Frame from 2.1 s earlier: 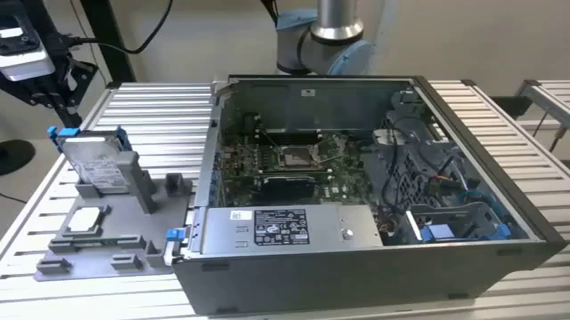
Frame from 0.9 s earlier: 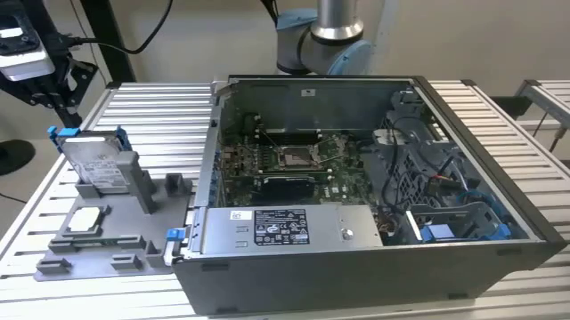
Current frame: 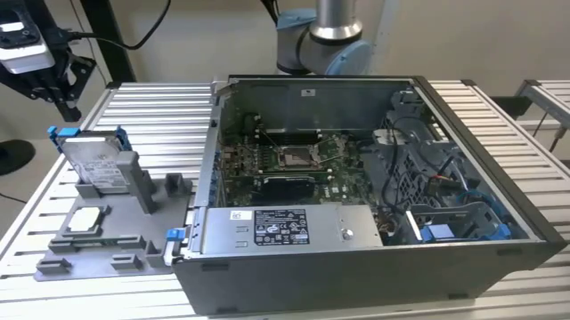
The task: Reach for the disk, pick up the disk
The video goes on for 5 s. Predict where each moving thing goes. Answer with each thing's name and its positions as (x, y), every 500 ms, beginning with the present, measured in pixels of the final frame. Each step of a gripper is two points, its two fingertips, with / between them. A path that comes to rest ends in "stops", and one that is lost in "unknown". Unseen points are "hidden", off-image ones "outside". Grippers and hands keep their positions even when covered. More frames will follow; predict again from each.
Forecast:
gripper: (76, 120)/(76, 120) (64, 120)/(64, 120) stops

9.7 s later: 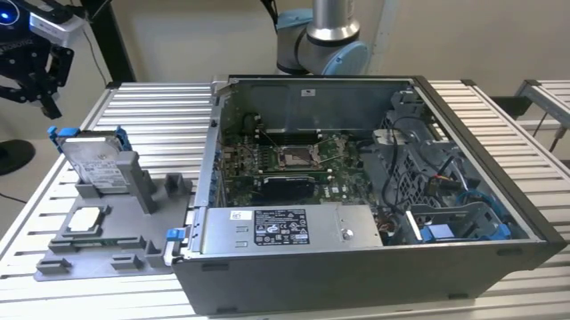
gripper: (57, 118)/(57, 118) (56, 118)/(56, 118) (56, 118)/(56, 118) (56, 119)/(56, 119) (57, 120)/(57, 120) (58, 121)/(58, 121) (59, 122)/(59, 122) (62, 122)/(62, 122) (63, 122)/(63, 122) (73, 99)/(43, 134) (73, 99)/(44, 134)

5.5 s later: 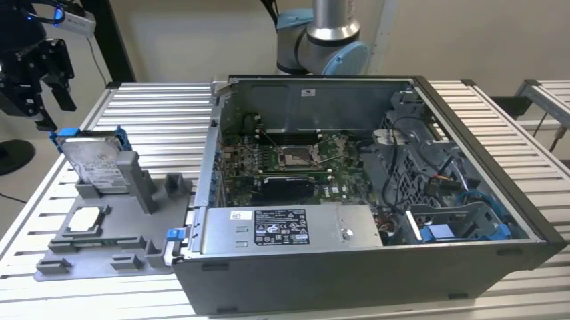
gripper: (73, 99)/(44, 134) (74, 101)/(45, 136) (76, 105)/(48, 139) (78, 108)/(50, 142) (80, 111)/(53, 146) (82, 115)/(55, 150) (85, 118)/(59, 153) (88, 121)/(63, 156) (91, 124)/(66, 158) (93, 128)/(69, 162) (94, 131)/(70, 165)

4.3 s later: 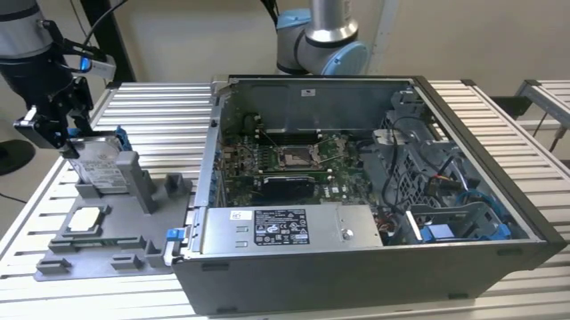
gripper: (92, 126)/(68, 160) (94, 130)/(70, 164) (94, 133)/(71, 167) (95, 135)/(72, 170) (95, 138)/(72, 172) (96, 140)/(74, 174) (96, 140)/(74, 175) (97, 140)/(74, 175) (89, 162)/(89, 162) stops

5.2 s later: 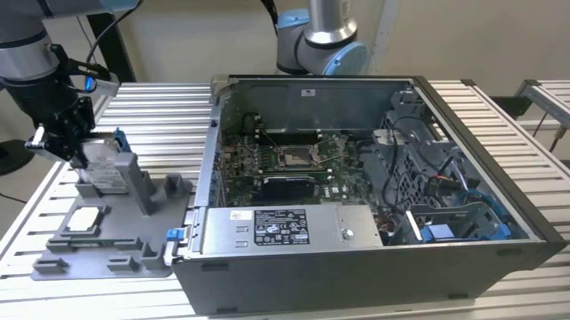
hard disk in blue caddy: (96, 162) (96, 162) (96, 162) (96, 161) (95, 159) (93, 156) (91, 152) (89, 148) (87, 144) (85, 140) (83, 137)
gripper: (89, 162)/(89, 162) (89, 162)/(89, 162) (89, 162)/(89, 162) (89, 162)/(89, 162) (87, 159)/(87, 159) (84, 155)/(84, 155) (81, 151)/(81, 151) (78, 147)/(78, 147) (75, 143)/(75, 143) (73, 139)/(73, 139) (70, 135)/(70, 135)

